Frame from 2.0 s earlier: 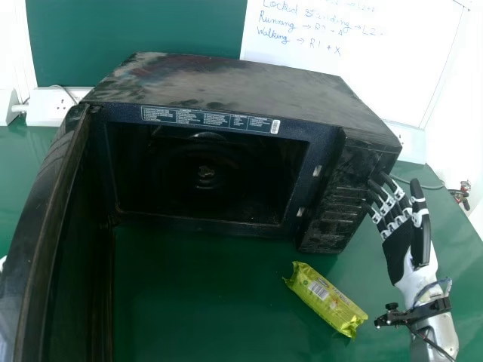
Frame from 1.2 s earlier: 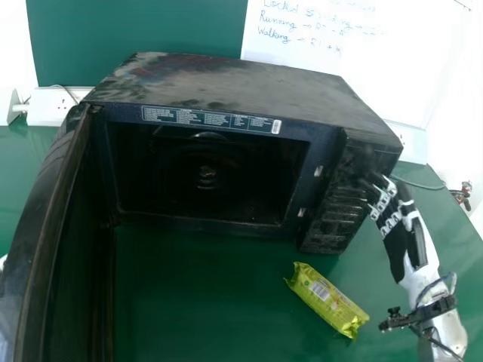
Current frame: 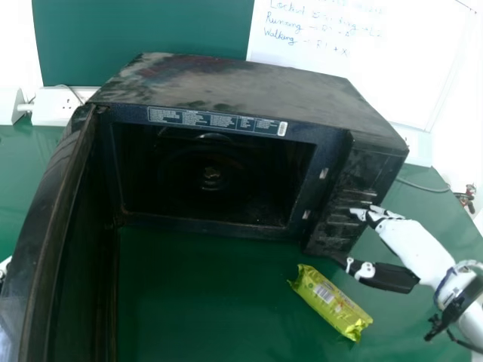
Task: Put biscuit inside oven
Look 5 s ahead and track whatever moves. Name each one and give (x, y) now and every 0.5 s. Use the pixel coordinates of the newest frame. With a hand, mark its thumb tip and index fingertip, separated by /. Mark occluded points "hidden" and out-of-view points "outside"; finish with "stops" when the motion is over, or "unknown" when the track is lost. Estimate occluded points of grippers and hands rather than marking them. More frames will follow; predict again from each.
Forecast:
right robot hand: (331, 256)/(337, 210) (337, 283)/(342, 236) (335, 303)/(340, 259) (328, 310)/(335, 267) (322, 304)/(337, 265) (320, 300)/(335, 261) (317, 301)/(333, 263) (313, 306)/(328, 269) (308, 311)/(323, 275) (307, 314)/(324, 276) (309, 316)/(327, 277)

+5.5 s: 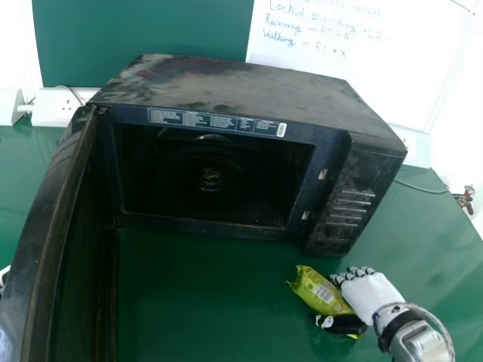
green biscuit packet: (328, 301) (330, 296) (329, 292) (322, 294) (312, 289) (297, 274) (276, 258) (253, 241) (233, 222) (225, 192) (228, 175)
right robot hand: (310, 318)/(330, 278) (313, 308)/(331, 275) (314, 301)/(332, 273) (307, 303)/(325, 276) (297, 299)/(315, 270) (280, 285)/(300, 252) (258, 269)/(280, 236) (235, 252)/(258, 219) (214, 231)/(239, 200) (204, 197)/(232, 172) (206, 178)/(234, 155)

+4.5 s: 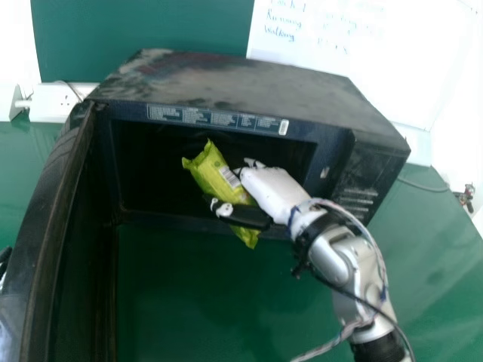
green biscuit packet: (225, 192) (228, 175) (231, 167) (235, 168) (238, 169) (237, 168) (234, 166) (231, 165) (232, 164) (235, 164) (236, 165)
right robot hand: (204, 197)/(232, 172) (206, 178)/(234, 155) (208, 169)/(236, 148) (213, 169)/(240, 151) (218, 170)/(244, 154) (216, 168)/(242, 154) (213, 167)/(239, 153) (210, 166)/(237, 151) (208, 166)/(234, 145) (206, 167)/(231, 140) (210, 167)/(233, 141)
left robot hand: (1, 307)/(12, 250) (1, 307)/(12, 250) (1, 307)/(12, 251) (1, 309)/(12, 254) (1, 312)/(12, 258) (1, 314)/(14, 261) (2, 317)/(17, 265) (2, 319)/(19, 268) stops

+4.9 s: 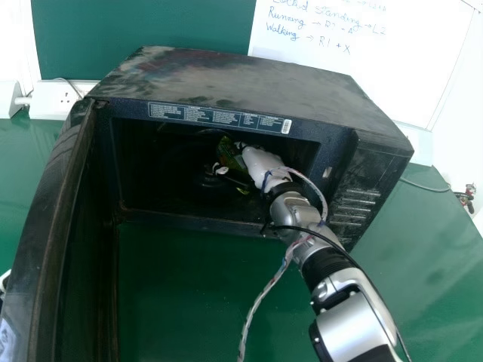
black microwave oven door: (65, 271) (69, 270) (72, 270) (73, 270) (72, 271) (71, 271) (71, 271) (71, 271) (76, 272) (96, 276) (123, 276)
right robot hand: (207, 169)/(231, 143) (223, 161)/(239, 135) (233, 160)/(253, 136) (251, 169)/(269, 144) (279, 193)/(288, 161) (308, 216)/(307, 179) (406, 190)/(373, 173) (459, 178)/(411, 172) (454, 184)/(414, 177) (448, 187)/(412, 179) (447, 186)/(410, 180)
left robot hand: (2, 321)/(20, 270) (5, 324)/(23, 271) (6, 329)/(25, 273) (7, 332)/(27, 274) (7, 332)/(27, 273) (6, 332)/(26, 271) (5, 332)/(25, 268) (5, 333)/(26, 263) (7, 340)/(35, 262) (9, 360)/(62, 281) (40, 360)/(99, 302)

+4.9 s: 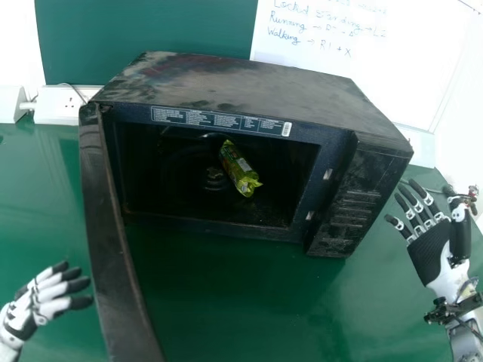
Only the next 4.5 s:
black microwave oven door: (119, 277) (136, 273) (163, 258) (191, 237) (208, 211) (215, 194) (216, 185) (214, 182) (212, 178) (211, 176)
right robot hand: (446, 187)/(411, 180) (451, 182)/(409, 179) (457, 180)/(408, 178) (462, 179)/(406, 178) (462, 179)/(406, 177) (459, 179)/(408, 177) (455, 181)/(408, 177) (453, 182)/(407, 178) (450, 183)/(407, 178) (449, 184)/(407, 179)
left robot hand: (34, 360)/(93, 301) (64, 360)/(123, 305) (92, 360)/(140, 286) (119, 352)/(158, 258) (142, 310)/(193, 230) (176, 291)/(223, 230) (204, 277)/(241, 224) (203, 275)/(240, 224) stops

